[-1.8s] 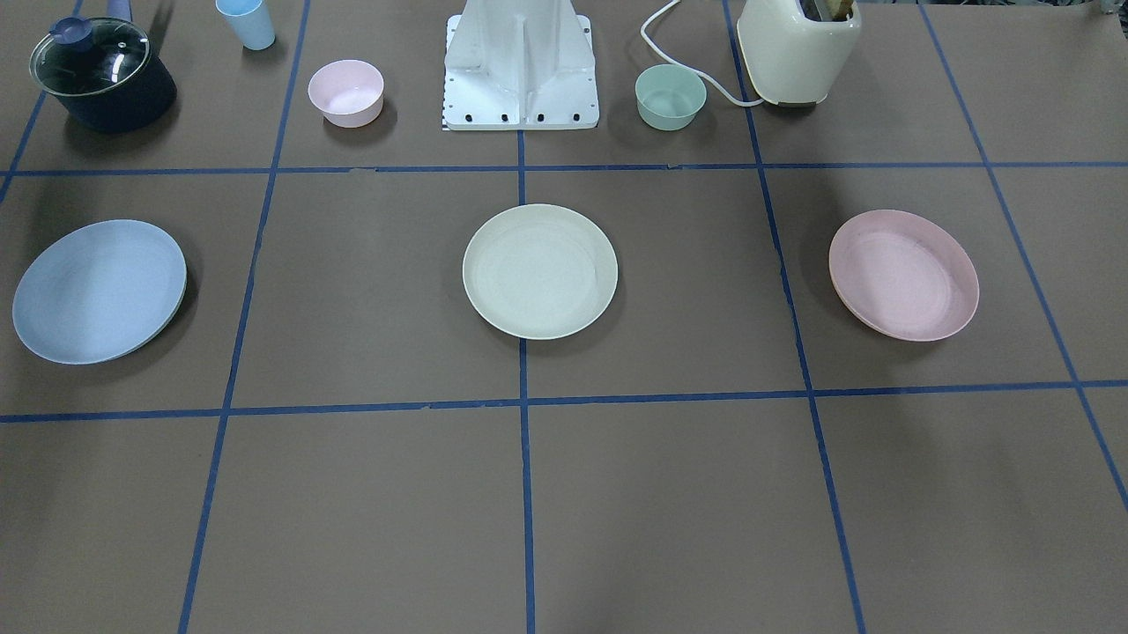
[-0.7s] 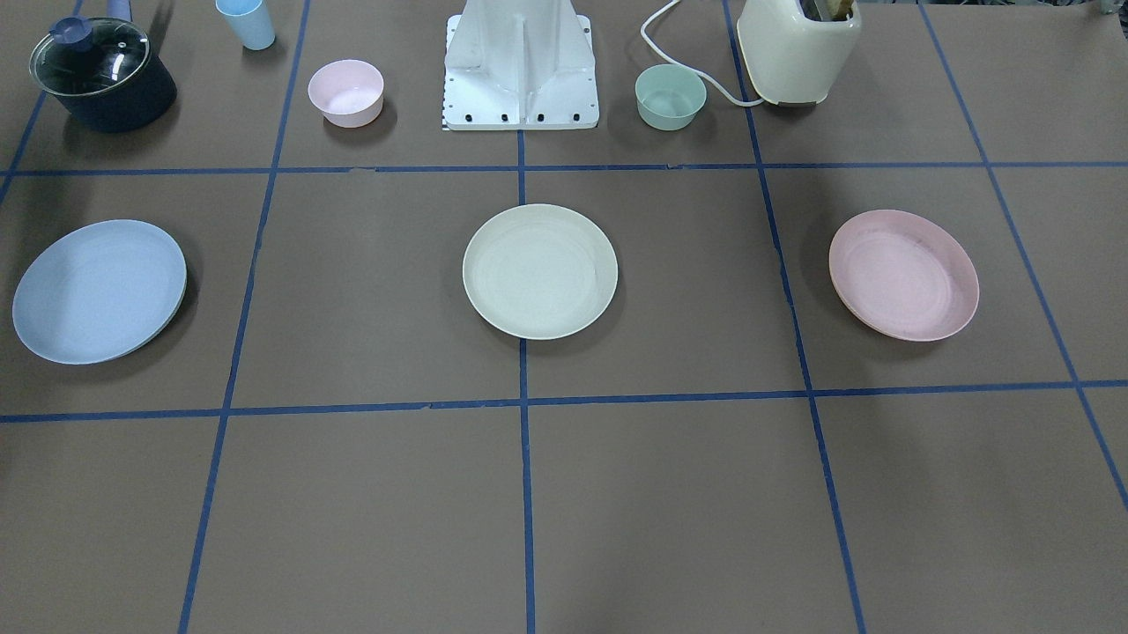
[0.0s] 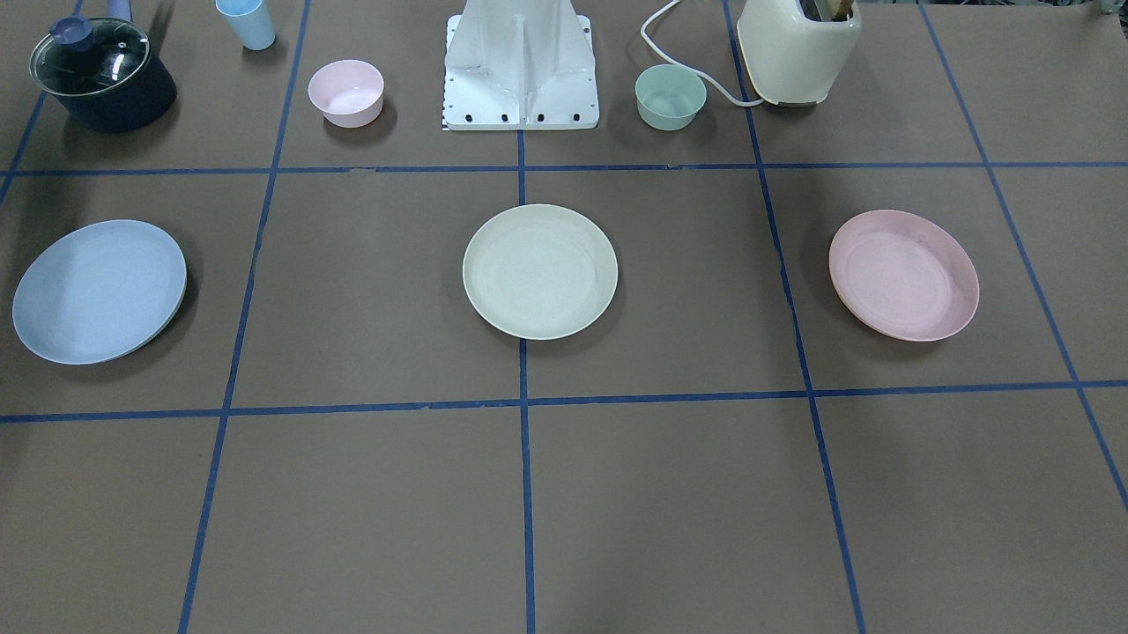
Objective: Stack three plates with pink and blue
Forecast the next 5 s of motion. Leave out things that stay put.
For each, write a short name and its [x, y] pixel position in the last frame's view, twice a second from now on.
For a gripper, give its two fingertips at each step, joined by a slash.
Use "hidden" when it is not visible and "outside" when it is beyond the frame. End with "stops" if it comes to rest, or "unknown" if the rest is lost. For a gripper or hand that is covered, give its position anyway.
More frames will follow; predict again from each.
pink plate: [904, 275] [904, 275] [904, 275] [904, 275] [904, 275] [904, 275] [904, 275] [903, 275] [896, 275] [826, 272] [721, 261]
robot's left gripper: outside outside outside outside outside/[1076, 253] [1049, 282]/[993, 268] [1012, 294]/[964, 280] [985, 292]/[951, 281] [963, 288]/[960, 287] [922, 290]/[920, 289] [763, 252]/[760, 251]
robot's right gripper: outside outside outside [25, 293]/outside [28, 298]/outside [32, 300]/outside [35, 301]/outside [35, 301]/outside [37, 301]/outside [43, 304]/outside [50, 304]/outside

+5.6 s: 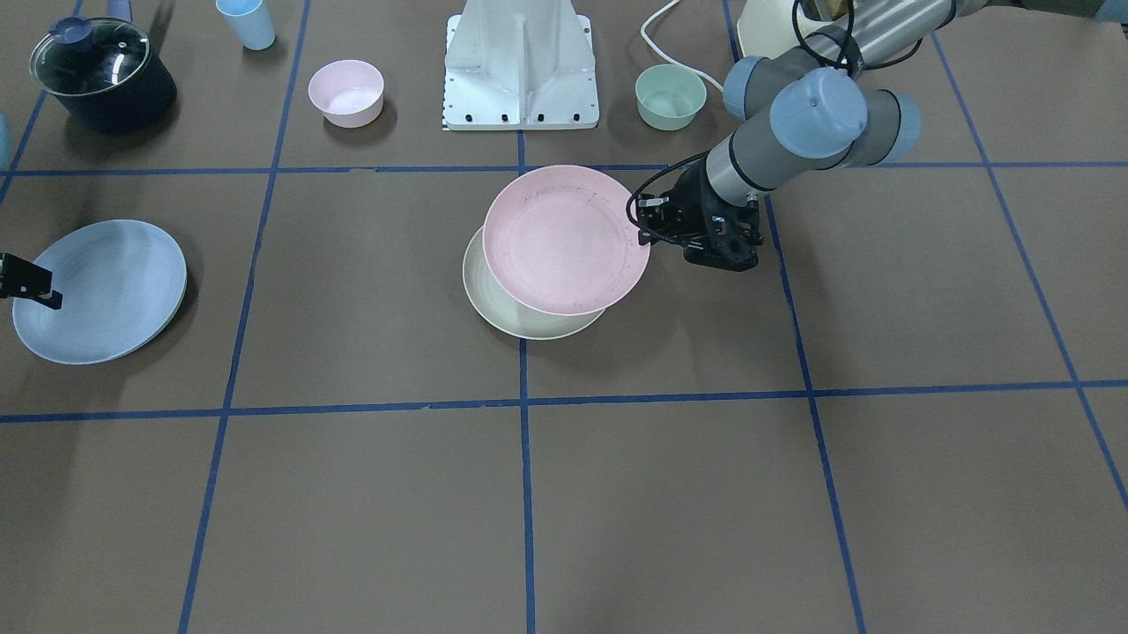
pink plate: [566, 240] [557, 250] [548, 260] [541, 268] stops
light blue plate: [99, 291] [99, 291] [99, 291] [100, 290] [104, 289] [127, 294] [183, 313] [308, 292] [442, 265] [533, 252] [543, 263]
robot's left gripper: [643, 242]/[641, 241] [627, 256]/[625, 256] [624, 264]/[606, 260] [629, 251]/[585, 238] [632, 250]/[588, 235] [648, 254]/[603, 239] [753, 267]/[709, 250] [839, 269]/[795, 250] [849, 270]/[805, 252] stops
robot's right gripper: [50, 304]/outside [49, 304]/outside [52, 303]/outside [53, 312]/outside [55, 313]/[7, 322] [41, 310]/[35, 311] [90, 309]/[87, 309] [288, 286]/[285, 286] [436, 239]/[433, 239] [460, 232]/[457, 232] [469, 233]/[464, 234]

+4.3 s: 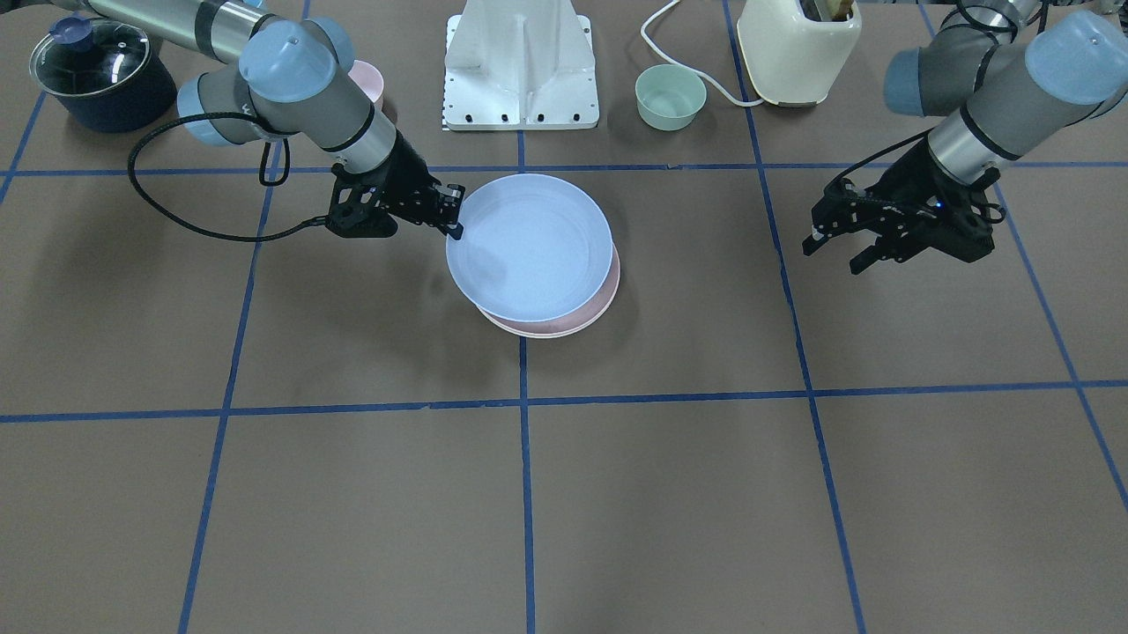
light blue plate: [529, 248] [539, 259] [546, 266] stops
robot's left gripper: [849, 270]/[805, 252] [849, 271]/[805, 253] [852, 272]/[808, 255] [882, 275]/[837, 255] [1013, 276]/[958, 253] outside/[1075, 240] outside outside outside outside outside
robot's right gripper: [454, 233]/[451, 233] [466, 232]/[463, 232] [475, 241]/[452, 241] [378, 282]/[325, 278] [127, 305]/[65, 308] outside outside outside outside outside outside

